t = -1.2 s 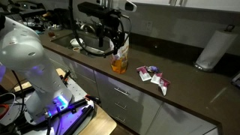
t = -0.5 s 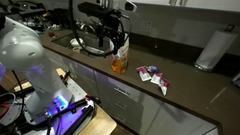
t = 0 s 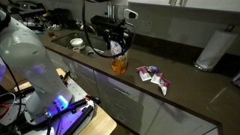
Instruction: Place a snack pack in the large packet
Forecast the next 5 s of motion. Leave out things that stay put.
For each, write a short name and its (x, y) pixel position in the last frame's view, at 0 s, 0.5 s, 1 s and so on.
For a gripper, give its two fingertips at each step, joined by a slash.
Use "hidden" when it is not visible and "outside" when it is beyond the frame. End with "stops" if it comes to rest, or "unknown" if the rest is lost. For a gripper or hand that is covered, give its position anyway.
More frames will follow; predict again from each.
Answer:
pink and white snack pack: (164, 86) (164, 86) (164, 86) (164, 86) (164, 86) (164, 86) (164, 86) (165, 86) (166, 87) (165, 83) (164, 75)
large white and orange packet: (119, 54) (121, 53) (123, 52) stops
gripper: (122, 55)/(110, 50) (135, 56)/(124, 51) (146, 63)/(135, 57) (146, 64)/(136, 58) (158, 73)/(147, 66) (162, 85)/(151, 77) (163, 86)/(155, 80) (168, 87)/(158, 80) (169, 90)/(161, 85) (165, 86)/(163, 85) (164, 73)/(164, 73)

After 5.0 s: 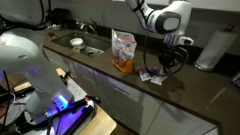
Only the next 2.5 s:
pink and white snack pack: (164, 75) (162, 59) (155, 45) (143, 34) (130, 31) hidden
gripper: (164, 73)/(164, 73) (161, 57)/(161, 57) (154, 41)/(154, 41) (142, 30)/(141, 30) (129, 27)/(129, 27) (122, 28)/(122, 28)

